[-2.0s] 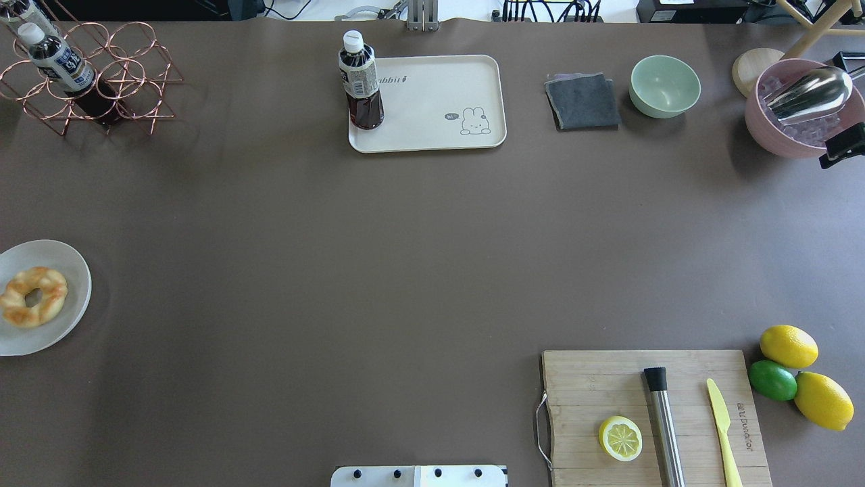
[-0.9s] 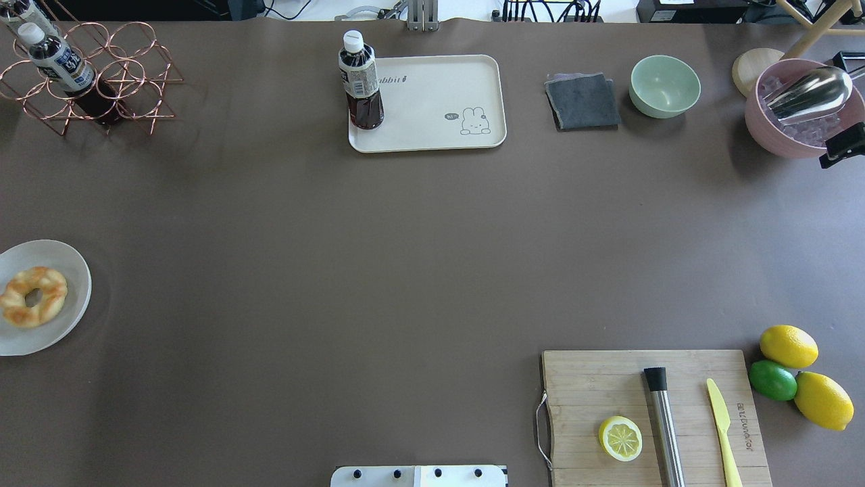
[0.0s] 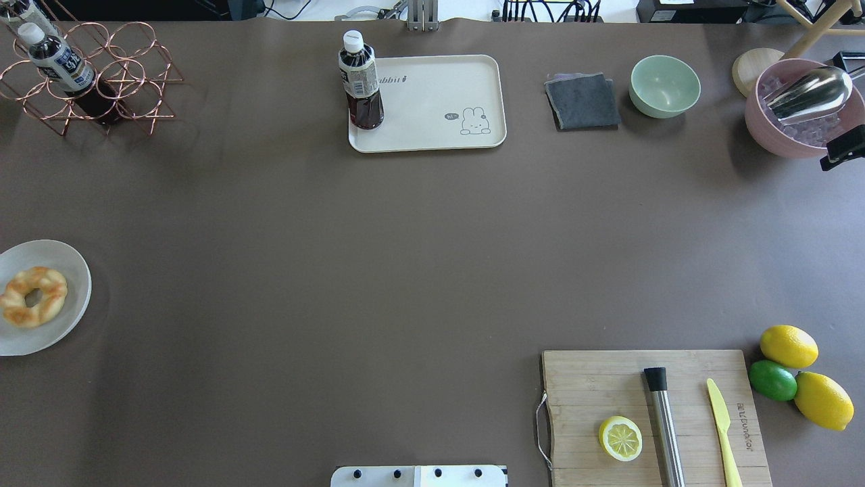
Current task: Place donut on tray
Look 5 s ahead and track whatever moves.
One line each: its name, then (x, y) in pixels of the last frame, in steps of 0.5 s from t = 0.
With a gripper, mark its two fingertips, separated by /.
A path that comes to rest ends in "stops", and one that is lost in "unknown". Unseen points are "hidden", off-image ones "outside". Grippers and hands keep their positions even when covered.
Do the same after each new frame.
white round plate: (30, 298) (30, 298) (34, 294) (39, 290) (43, 286) (113, 280) (184, 275) (256, 269) (337, 262) (410, 255) (432, 252)
golden twisted donut: (34, 296) (34, 296) (38, 294) (42, 291) (46, 288) (113, 282) (182, 275) (252, 268) (330, 261) (400, 255) (421, 252)
robot's left gripper: outside outside outside outside outside (23, 275)/(24, 275) (92, 249)/(93, 249) (198, 260)/(200, 260) (289, 250)/(290, 250) (346, 251)/(348, 251) (375, 254)/(377, 254)
robot's right gripper: (825, 166)/outside (810, 170)/(858, 170) (798, 174)/(844, 173) (798, 182)/(844, 182) (800, 185)/(846, 186) (794, 179)/(840, 179) (747, 168)/(793, 169) (689, 161)/(735, 163) (621, 160)/(669, 167) (565, 189)/(615, 199) (533, 215)/(585, 225)

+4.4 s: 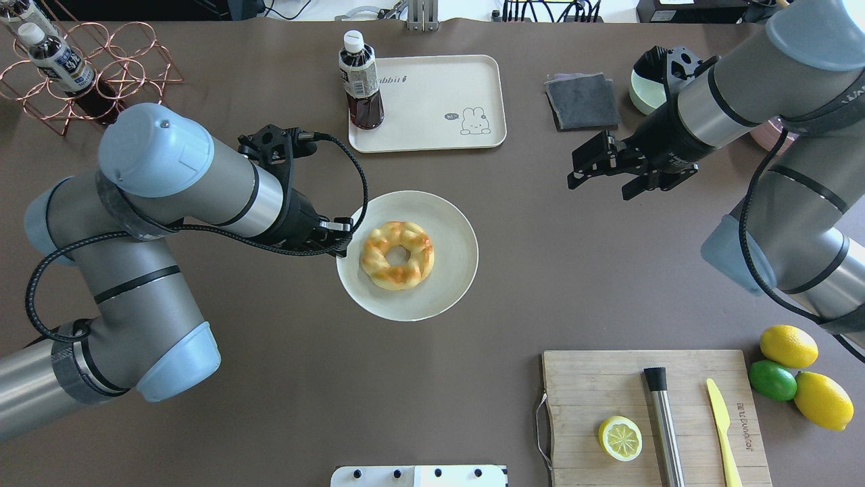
white round plate: (407, 256) (429, 253) (451, 250) (466, 246) (466, 243) (465, 246) (464, 248) (464, 226) (455, 159) (451, 110) (440, 91)
golden twisted donut: (397, 256) (418, 253) (440, 250) (454, 246) (454, 243) (454, 246) (453, 249) (452, 227) (445, 160) (446, 110) (435, 89)
robot's left gripper: (341, 251)/(342, 250) (373, 254)/(375, 254) (387, 250)/(389, 250) (393, 248)/(395, 247) (393, 244)/(395, 244) (393, 244)/(398, 243) (369, 246)/(412, 238) (322, 238)/(380, 225) (274, 240)/(331, 225) (246, 229)/(303, 212) (219, 230)/(279, 212)
robot's right gripper: (570, 185)/(620, 195) (537, 211)/(588, 222) (517, 233)/(567, 241) (515, 241)/(559, 247) (530, 248)/(534, 249) (530, 250)/(532, 250) (529, 251)/(531, 251) (535, 241)/(537, 242) (510, 176)/(512, 177) (496, 133)/(497, 135) (471, 127)/(472, 129)

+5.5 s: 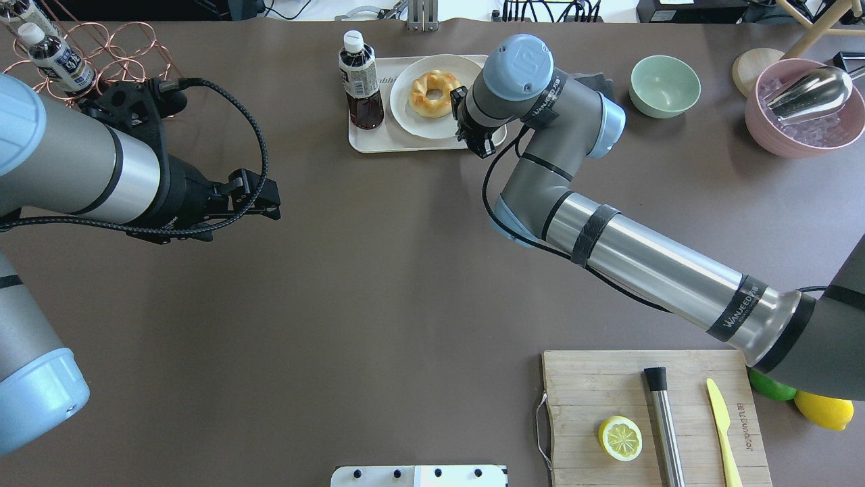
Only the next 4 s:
robot's left gripper: (211, 231)/(273, 212) (212, 233)/(274, 214) (211, 233)/(273, 214) (161, 221)/(228, 214) (45, 188)/(112, 198) outside/(1, 183) outside outside outside
robot's right gripper: (462, 134)/(463, 136) (466, 131)/(468, 136) (461, 114)/(475, 144) (511, 116)/(544, 149) (629, 134)/(674, 154) (740, 152)/(791, 163) (860, 155)/outside outside outside

